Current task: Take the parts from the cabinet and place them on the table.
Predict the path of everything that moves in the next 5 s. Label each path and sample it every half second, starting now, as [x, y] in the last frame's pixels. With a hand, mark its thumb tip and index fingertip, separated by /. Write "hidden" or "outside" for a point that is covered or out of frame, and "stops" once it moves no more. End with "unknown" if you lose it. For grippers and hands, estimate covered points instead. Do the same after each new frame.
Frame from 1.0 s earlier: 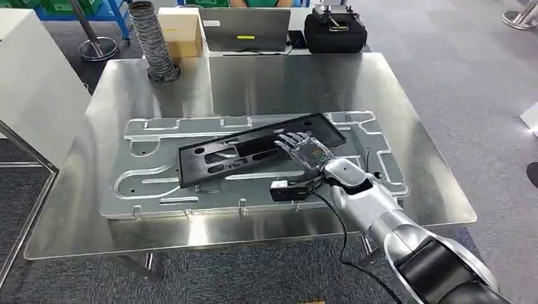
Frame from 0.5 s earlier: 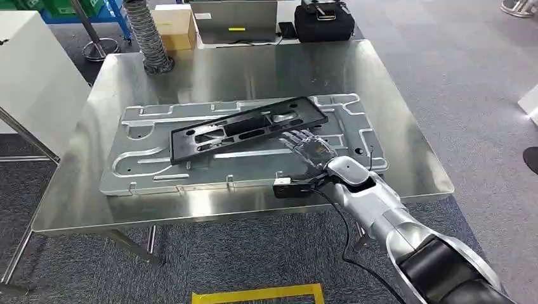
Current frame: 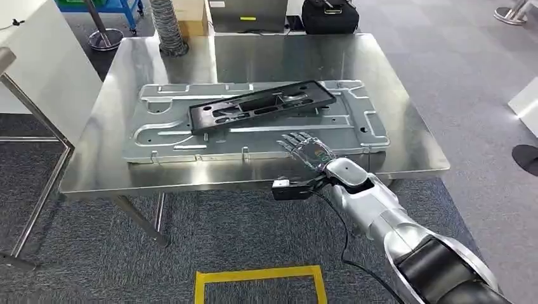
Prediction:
right robot hand: [290, 180]/[277, 142] [305, 193]/[298, 159] [321, 207]/[318, 176] [333, 218]/[335, 190] outside outside outside outside outside outside outside

